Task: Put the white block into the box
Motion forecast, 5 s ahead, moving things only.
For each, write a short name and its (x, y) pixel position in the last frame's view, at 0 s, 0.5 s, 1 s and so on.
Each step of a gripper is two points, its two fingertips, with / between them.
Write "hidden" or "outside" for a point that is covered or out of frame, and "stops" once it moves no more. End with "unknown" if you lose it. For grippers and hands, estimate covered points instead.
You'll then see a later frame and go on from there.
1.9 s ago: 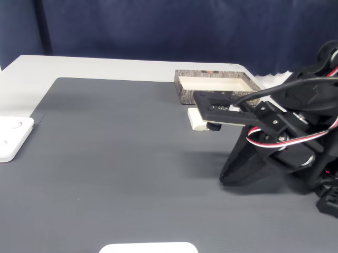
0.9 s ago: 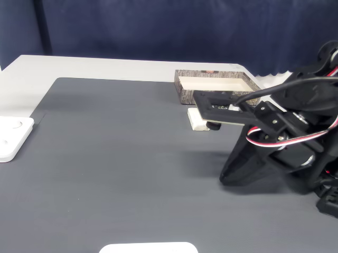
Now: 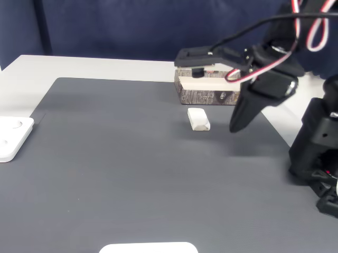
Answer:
gripper: (252, 142)/(251, 142) (238, 119)/(238, 119) (209, 107)/(209, 107) (205, 113)/(205, 113) (204, 115)/(204, 115) (200, 115)/(200, 115) (198, 115)/(198, 115) (200, 114)/(206, 114) (201, 114)/(222, 114) (196, 110)/(220, 111) (192, 109)/(216, 111)

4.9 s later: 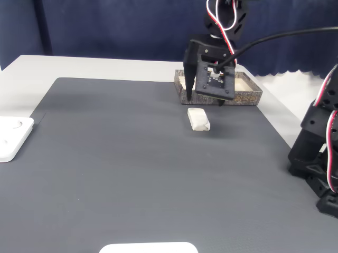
white block: (199, 119) (199, 119) (199, 119) (199, 119) (199, 119) (192, 119) (193, 119) (204, 90) (212, 68) (216, 70) (217, 79)
gripper: (194, 109)/(218, 111) (190, 111)/(214, 113) (192, 122)/(217, 122) (194, 127)/(218, 126) (189, 125)/(212, 125) (188, 126)/(199, 126) (192, 126)/(201, 125) (205, 105)/(213, 103) (211, 72)/(217, 70) (211, 78)/(217, 77) (211, 85)/(217, 84)

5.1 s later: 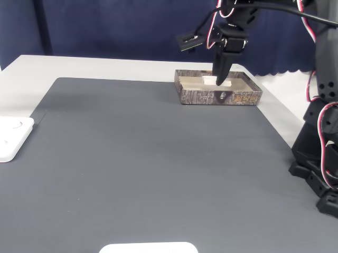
white block: (217, 81) (214, 83) (213, 83) (211, 86) (210, 87) (210, 87) (210, 87) (210, 87) hidden hidden hidden
gripper: (210, 86)/(216, 84) (209, 90)/(215, 89) (207, 88)/(213, 86) (203, 90)/(213, 87) (203, 73)/(216, 70) (207, 52)/(219, 47) (213, 52)/(217, 42) (209, 84)/(205, 78) (222, 144)/(221, 144) (241, 174)/(240, 173) (239, 189)/(239, 188)

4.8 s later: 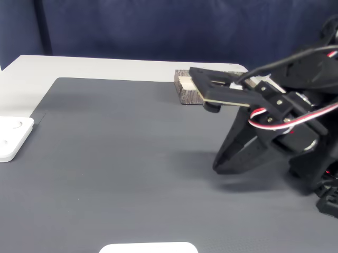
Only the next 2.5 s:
gripper: (241, 186)/(241, 186) (234, 191)/(233, 191) (231, 194)/(231, 194) (246, 198)/(246, 198) (250, 198)/(249, 198) (250, 198)/(249, 198)

